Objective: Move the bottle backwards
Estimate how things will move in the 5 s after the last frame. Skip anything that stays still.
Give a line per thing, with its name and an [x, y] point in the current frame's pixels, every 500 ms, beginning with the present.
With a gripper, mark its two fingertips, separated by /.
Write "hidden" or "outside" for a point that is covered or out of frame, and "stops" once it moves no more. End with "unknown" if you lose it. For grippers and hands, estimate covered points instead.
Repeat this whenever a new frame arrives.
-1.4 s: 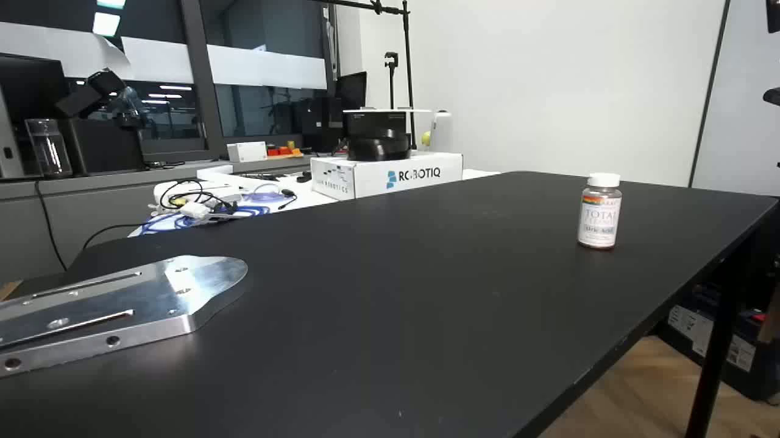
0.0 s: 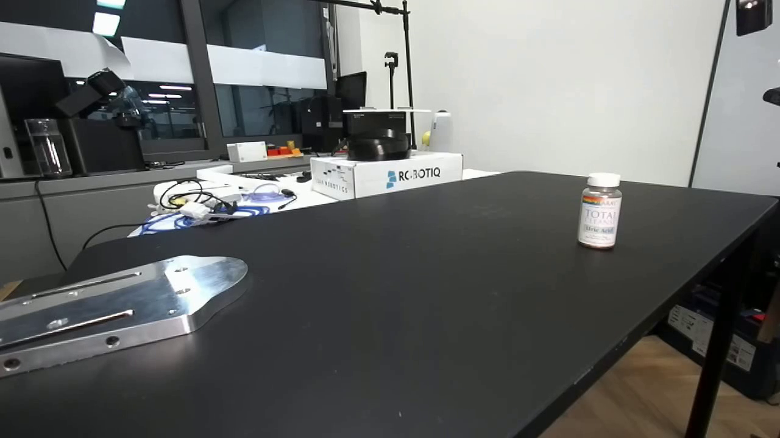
gripper: [757, 28]/[753, 32] [759, 29]/[756, 32] [703, 34]/[691, 36] [641, 60]/[617, 59] [621, 108]/[595, 110] [611, 125]/[586, 128] [618, 134]/[594, 138] [618, 158]/[597, 162] [620, 176]/[602, 180] [618, 190]/[601, 197] [613, 207]/[603, 212]

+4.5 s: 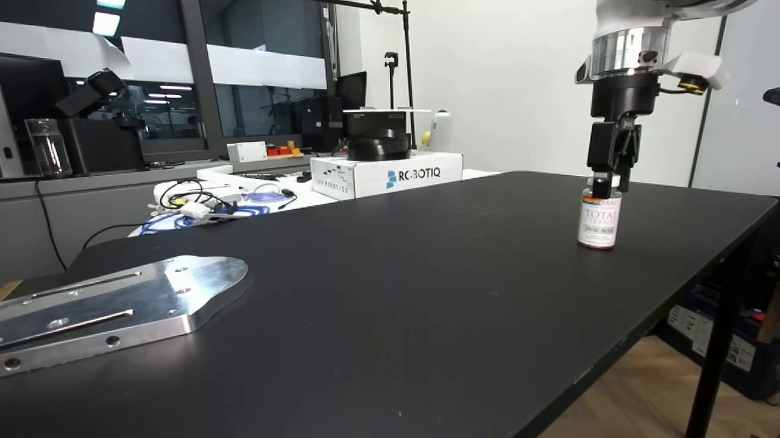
white-capped supplement bottle: [600, 212] [602, 202] [606, 175] [604, 152] [604, 153] [568, 137] [502, 130] [454, 151] [414, 182] [399, 201] [396, 204]
gripper: [618, 192]/[601, 198] [613, 206]/[604, 212] [614, 170]/[605, 176] [615, 149]/[606, 154] [615, 149]/[607, 154] [583, 135]/[572, 139] [511, 126]/[498, 128] [444, 144]/[430, 146] [418, 180]/[404, 184] [410, 198]/[397, 203] [404, 189]/[386, 196]

